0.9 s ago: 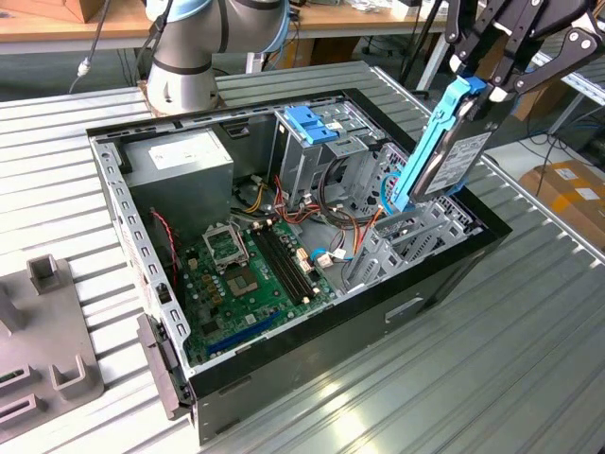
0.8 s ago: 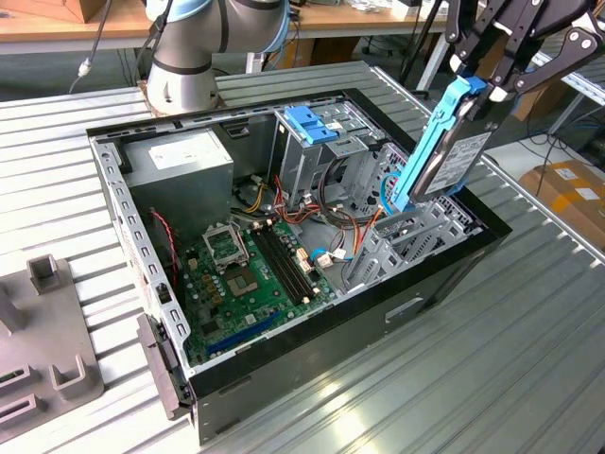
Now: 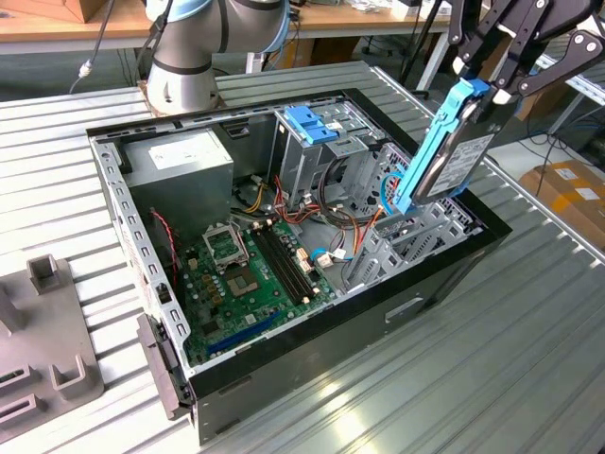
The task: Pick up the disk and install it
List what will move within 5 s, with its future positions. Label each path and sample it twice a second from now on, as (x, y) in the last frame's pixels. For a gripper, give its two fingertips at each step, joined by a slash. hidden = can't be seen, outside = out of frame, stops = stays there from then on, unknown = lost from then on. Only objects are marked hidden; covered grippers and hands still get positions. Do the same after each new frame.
hard disk in blue caddy: (457, 145) (458, 146) (458, 146) (459, 148) (459, 150) (456, 156) (452, 162) (450, 166) (450, 166) (449, 167) (447, 170)
gripper: (456, 101)/(477, 117) (457, 101)/(478, 118) (458, 102)/(478, 119) (458, 102)/(479, 119) (459, 106)/(480, 123) (454, 115)/(474, 132) (451, 121)/(471, 138) (450, 124)/(469, 141) (449, 124)/(469, 141) (449, 124)/(469, 141) (445, 131)/(464, 147)

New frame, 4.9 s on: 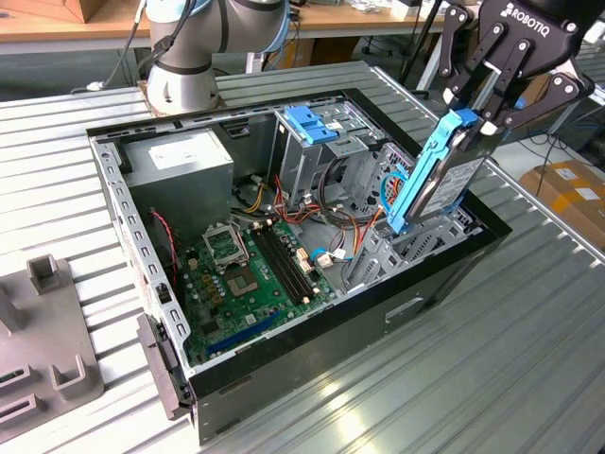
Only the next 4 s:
hard disk in blue caddy: (447, 169) (444, 171) (441, 173) (438, 175) (435, 177) (431, 184) (428, 187) stops
gripper: (446, 130)/(465, 147) (445, 131)/(464, 148) (445, 131)/(464, 148) (439, 132)/(457, 149) (434, 138)/(452, 154) (429, 146)/(446, 163) (427, 150)/(444, 166) stops

